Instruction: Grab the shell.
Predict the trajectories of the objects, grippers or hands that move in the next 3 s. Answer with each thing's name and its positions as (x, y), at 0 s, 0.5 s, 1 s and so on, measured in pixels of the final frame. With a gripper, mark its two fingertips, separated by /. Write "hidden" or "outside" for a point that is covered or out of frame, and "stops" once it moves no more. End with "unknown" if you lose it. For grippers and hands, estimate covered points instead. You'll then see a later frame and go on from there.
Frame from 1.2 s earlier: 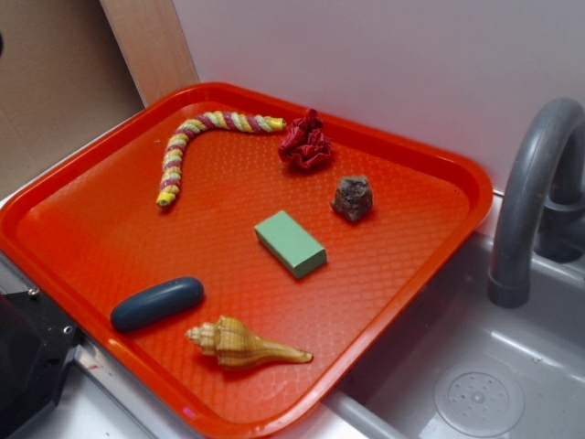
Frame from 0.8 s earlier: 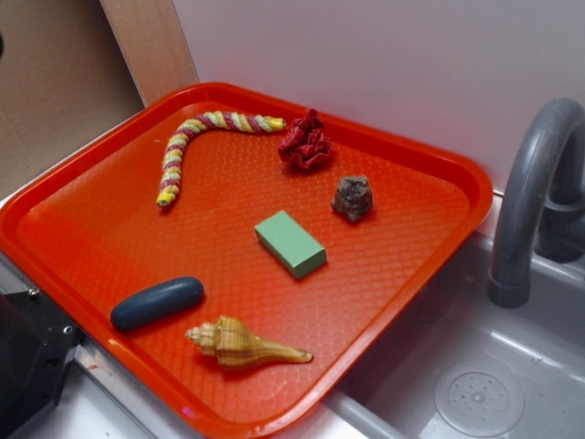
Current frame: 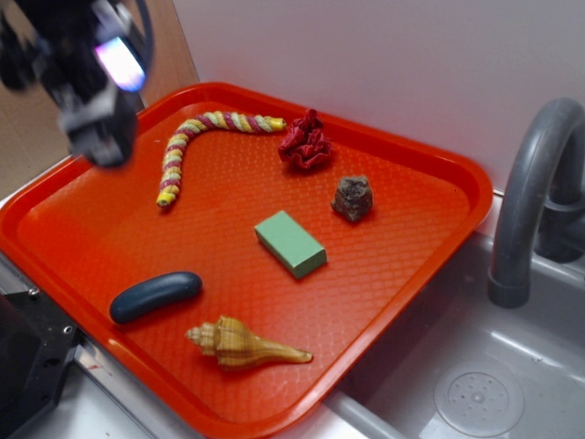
tan conch shell: (242, 346) (242, 345) (243, 342) (243, 339) (244, 337) (186, 158) (151, 50)
robot's right gripper: (146, 76)/(132, 132) (203, 214)/(172, 283) (220, 293)/(193, 367) (242, 310)/(229, 384) (247, 306)/(241, 361) (204, 130)/(229, 168) outside

